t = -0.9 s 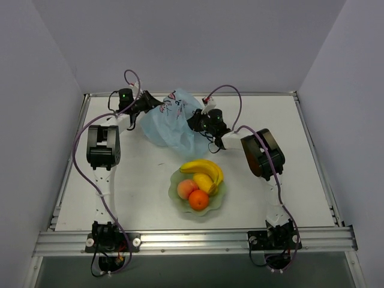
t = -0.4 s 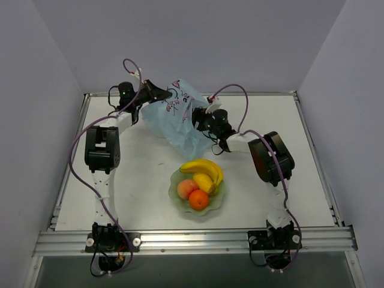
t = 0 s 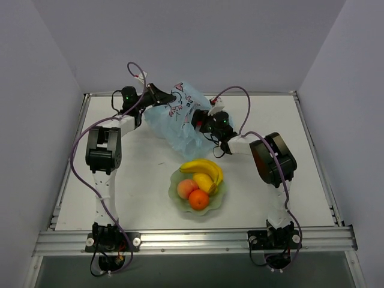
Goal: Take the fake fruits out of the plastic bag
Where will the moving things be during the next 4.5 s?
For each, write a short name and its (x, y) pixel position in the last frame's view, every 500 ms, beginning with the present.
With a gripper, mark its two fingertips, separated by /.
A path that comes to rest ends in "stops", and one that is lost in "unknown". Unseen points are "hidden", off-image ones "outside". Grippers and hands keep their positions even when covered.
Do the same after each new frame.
red fake pomegranate: (200, 124) (202, 120) hidden (202, 121) (200, 134) (192, 166) (197, 173) (201, 178) stops
robot's left gripper: (177, 97)/(177, 97) (173, 98)/(173, 98) (174, 102)/(174, 102) (174, 100)/(174, 100) (167, 100)/(177, 94) (134, 72)/(153, 67) (137, 118)/(159, 119) (125, 143)/(148, 145) (133, 147)/(154, 153) (129, 145)/(151, 150)
robot's right gripper: (186, 121)/(201, 120) (190, 114)/(206, 114) (192, 118)/(201, 118) (198, 126)/(209, 126) (202, 124)/(214, 124) (186, 176)/(199, 171) (189, 182)/(204, 176) (185, 178)/(206, 169) (234, 144)/(257, 148) (239, 145)/(263, 150)

